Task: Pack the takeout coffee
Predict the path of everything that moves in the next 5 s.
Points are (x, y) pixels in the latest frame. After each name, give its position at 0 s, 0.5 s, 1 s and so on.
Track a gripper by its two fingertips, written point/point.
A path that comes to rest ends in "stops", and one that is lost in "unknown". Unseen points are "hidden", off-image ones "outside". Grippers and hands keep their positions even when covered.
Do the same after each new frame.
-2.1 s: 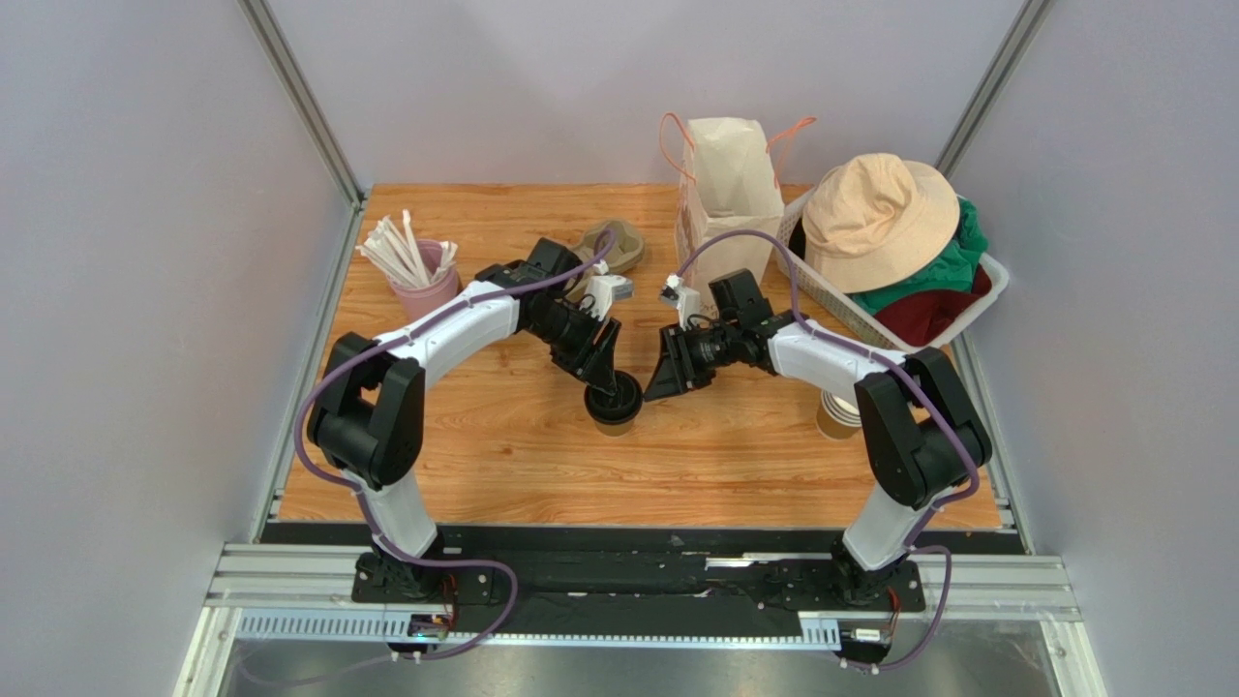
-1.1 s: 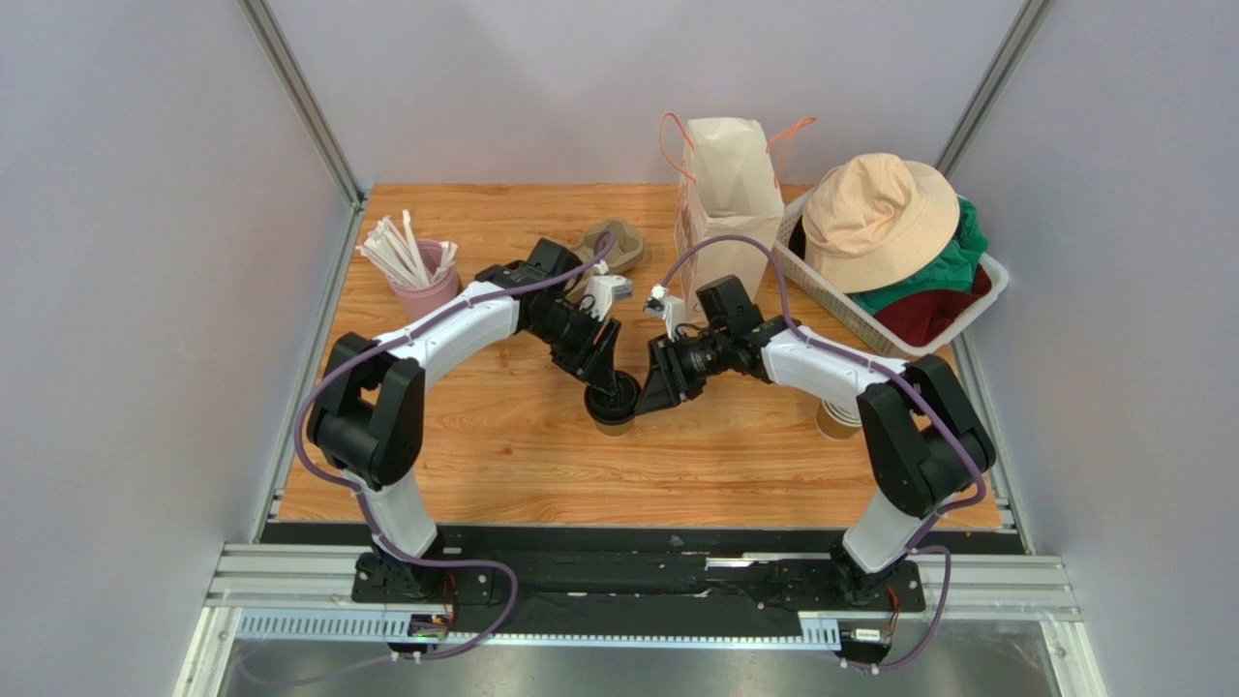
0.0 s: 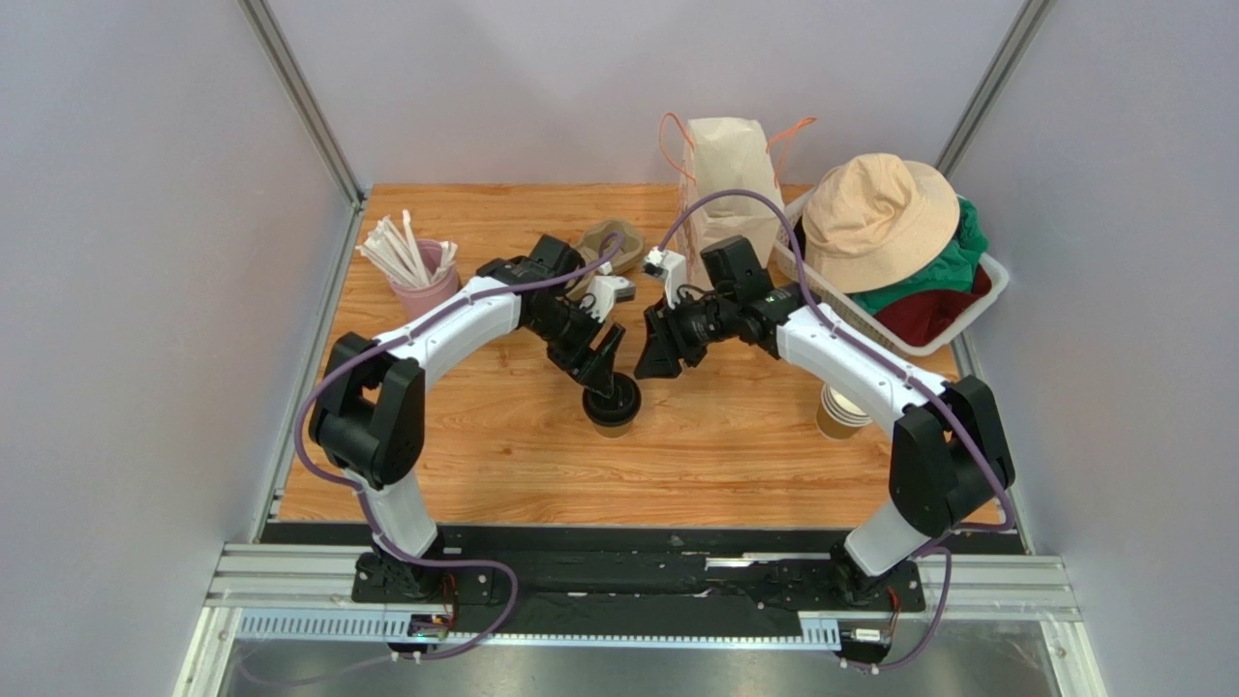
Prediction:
brown coffee cup with black lid: (612, 405) (610, 407) (610, 407) (610, 407) (610, 407) (606, 407) (601, 405) (631, 394) (705, 370) (749, 385) (767, 397)
robot's left gripper: (591, 376)/(612, 394) (592, 347)/(615, 369) (578, 354)/(600, 379) (528, 348)/(553, 363) (460, 333)/(492, 344) (448, 344)/(482, 353) stops
robot's right gripper: (634, 375)/(646, 363) (651, 353)/(662, 333) (673, 327)/(685, 300) (628, 431)/(630, 402) (602, 426)/(605, 403) (597, 425)/(599, 408) (596, 422)/(597, 419) (614, 411)/(614, 409) (697, 377)/(698, 375) (744, 390)/(746, 388) (759, 398)/(760, 396)

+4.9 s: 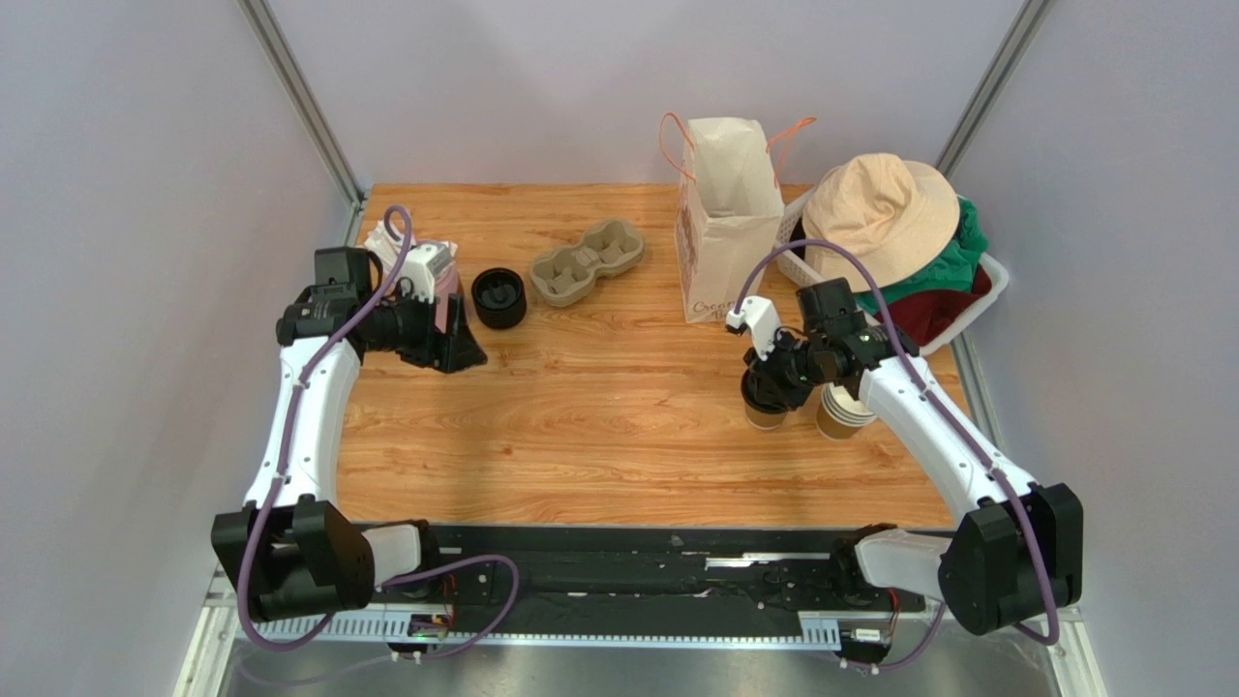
paper bag with orange handles: (728, 219) (728, 219) (728, 219) (728, 219) (727, 219) (724, 226) (717, 245) (666, 302) (632, 345) (594, 365) (558, 376)
robot's right gripper: (758, 398)/(759, 396) (761, 404)/(768, 392) (767, 280)/(788, 239) (725, 232)/(738, 192) (729, 240)/(737, 205) (734, 240)/(735, 233) (715, 251)/(715, 250) (637, 300)/(638, 299) (600, 320)/(601, 319) (539, 353)/(543, 342) (551, 321)/(567, 285)

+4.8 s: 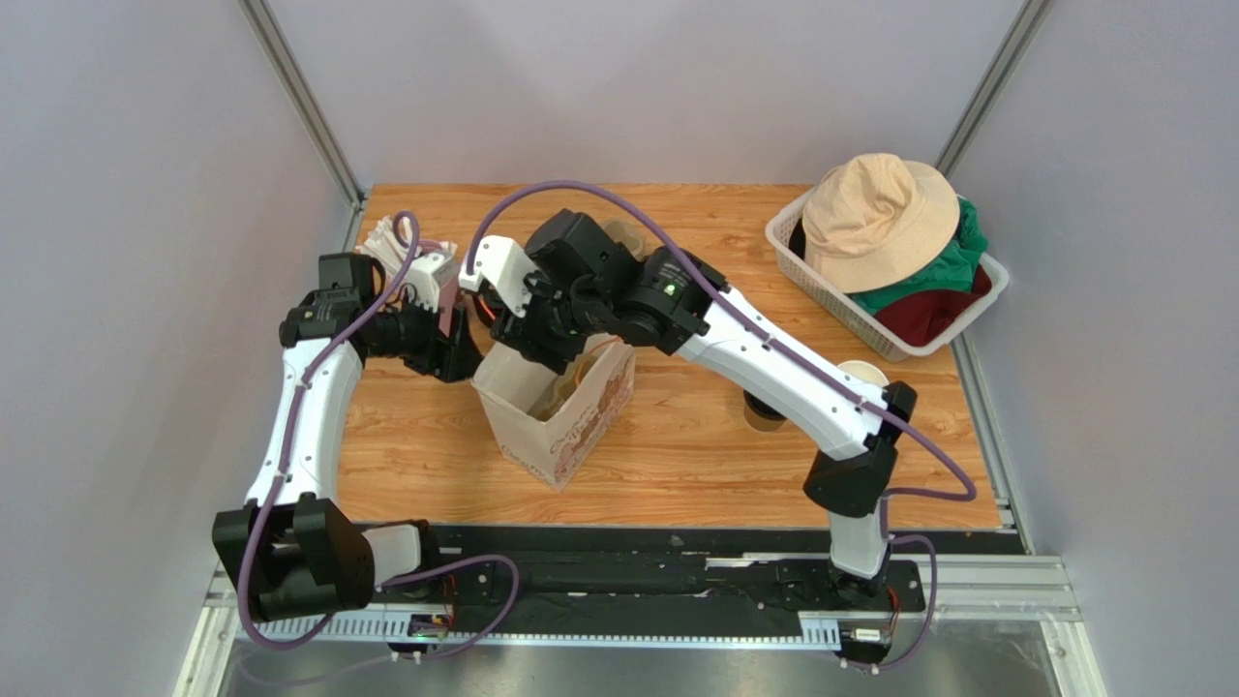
brown coffee cup with black lid: (771, 399) (771, 399) (771, 399) (771, 399) (768, 397) (767, 397) (767, 397) (767, 350) (705, 255) (582, 271) (561, 335)
robot's right gripper: (529, 353)/(541, 320) (712, 280)/(740, 246) (751, 379)/(768, 360) (754, 401)/(765, 389) (756, 399)/(758, 397) (756, 398)/(759, 396) (756, 399)/(759, 396) (760, 364)/(761, 364) (734, 249)/(734, 248) (584, 292)/(585, 291) (574, 338)/(574, 337)

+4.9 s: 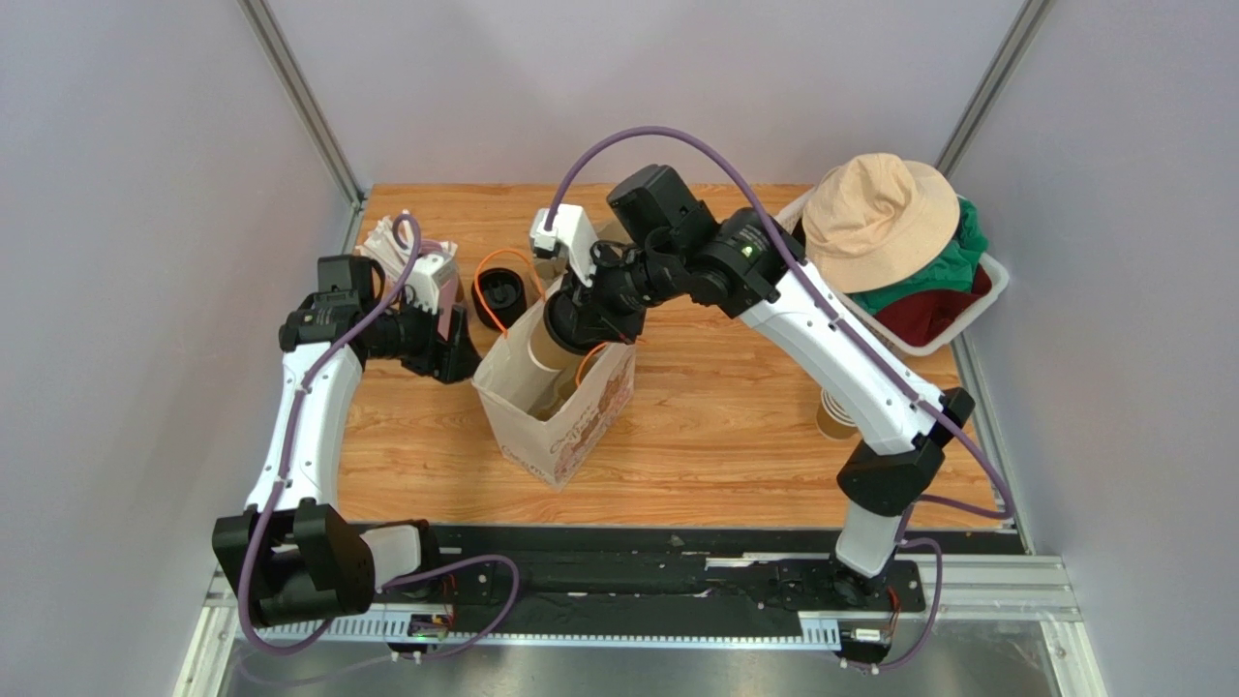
robot's left gripper: (455, 354)/(486, 368) (455, 354)/(486, 367) (455, 353)/(486, 367) (455, 355)/(486, 369) (454, 355)/(486, 369) (455, 357)/(486, 370) (455, 357)/(486, 370) (435, 314)/(467, 336) (460, 298)/(490, 327) (457, 286)/(497, 314) (478, 290)/(516, 319)
robot's right gripper: (578, 335)/(578, 334) (572, 352)/(572, 351) (564, 328)/(564, 327) (569, 303)/(569, 302) (553, 333)/(553, 333) (567, 340)/(567, 339) (574, 348)/(575, 347) stops

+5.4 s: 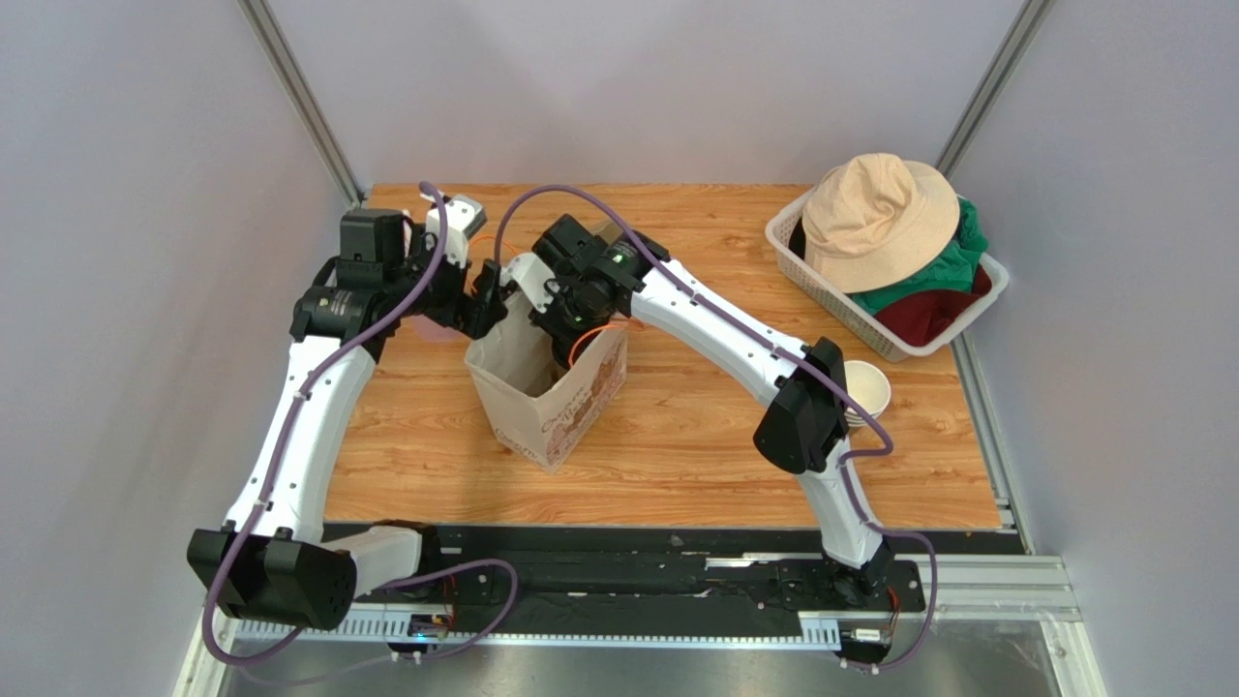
robot's right gripper: (573, 357)/(574, 357) (579, 361)/(579, 361) (589, 367)/(589, 366) (593, 374)/(593, 373) (599, 378)/(599, 377) (598, 387)/(598, 386) (596, 387)/(602, 372) (592, 378)/(603, 350) (586, 339)/(608, 290) (624, 269)/(658, 225) (616, 288)/(635, 263)

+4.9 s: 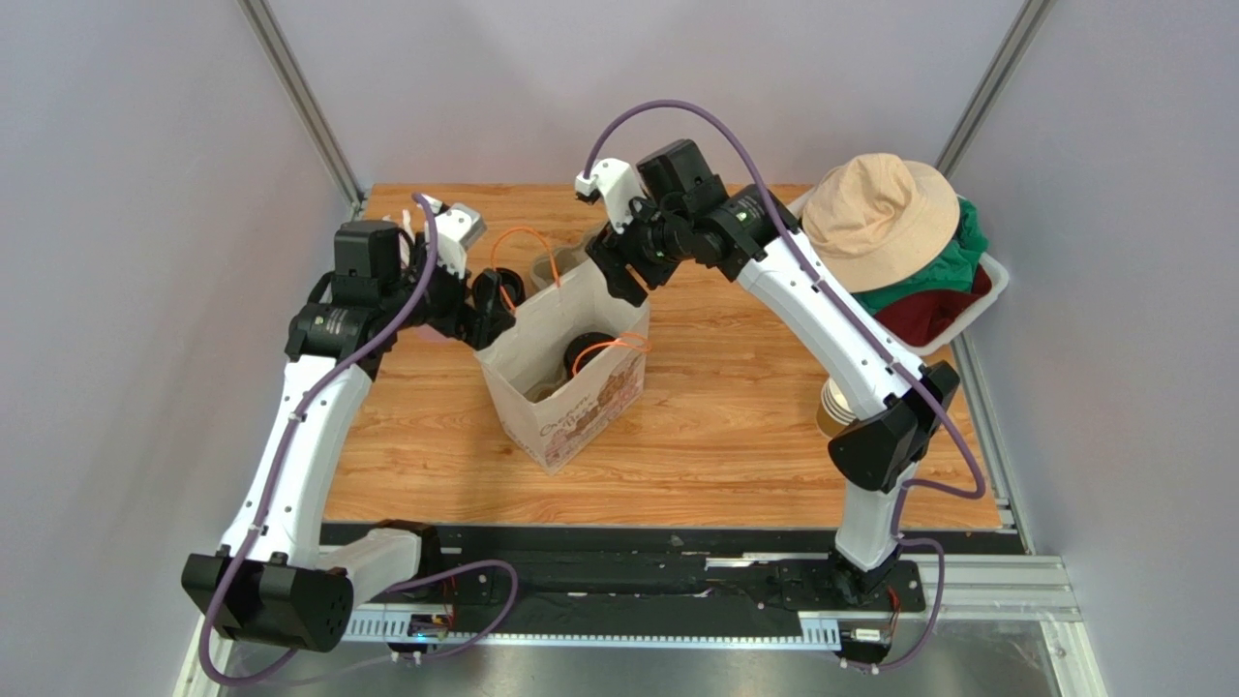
brown coffee cup with black lid: (589, 360) (601, 355) (633, 348) (670, 353) (693, 351) stops
paper bag with orange handles: (563, 362) (573, 355) (605, 346) (649, 348) (671, 347) stops
robot's left gripper: (474, 293)/(515, 319) (466, 271)/(509, 304) (416, 245)/(471, 272) (386, 243)/(444, 264) (390, 241)/(445, 262) (412, 239)/(457, 258) (429, 260)/(457, 276) (436, 265)/(455, 278) (445, 271)/(447, 272) (433, 263)/(433, 263) (408, 236)/(408, 236)
robot's right gripper: (614, 291)/(638, 259) (629, 284)/(630, 283) (675, 283)/(676, 283) (728, 295)/(728, 295) (746, 300)/(747, 300) (735, 305)/(759, 290) (764, 291)/(791, 273) (769, 293)/(795, 277) (773, 294)/(799, 278) (772, 294)/(799, 277) (758, 303)/(803, 273)

